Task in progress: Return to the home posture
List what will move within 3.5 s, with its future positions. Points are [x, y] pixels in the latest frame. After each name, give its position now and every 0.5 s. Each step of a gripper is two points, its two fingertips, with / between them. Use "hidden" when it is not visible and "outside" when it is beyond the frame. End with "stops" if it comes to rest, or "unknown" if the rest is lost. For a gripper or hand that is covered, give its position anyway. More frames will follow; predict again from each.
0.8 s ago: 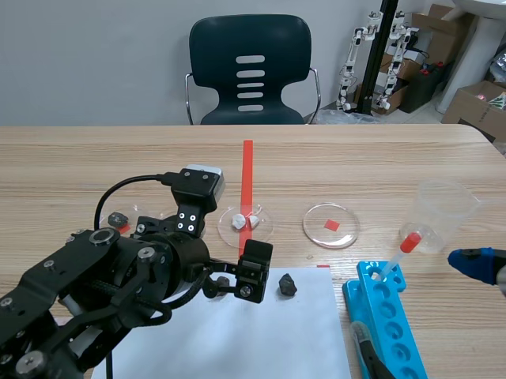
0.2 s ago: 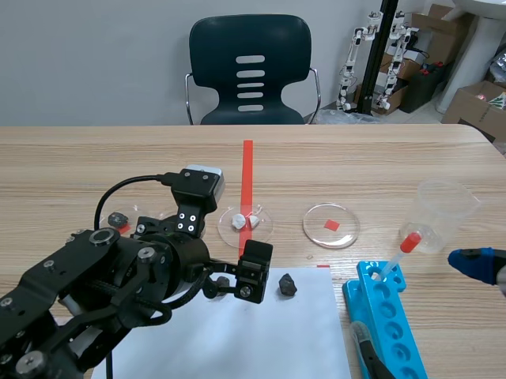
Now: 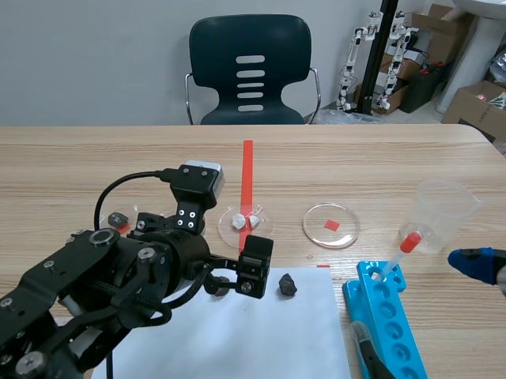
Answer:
robot's left gripper: [194, 239]/[256, 250] [199, 214]/[262, 241] [143, 219]/[211, 272] [82, 243]/[150, 324] stops

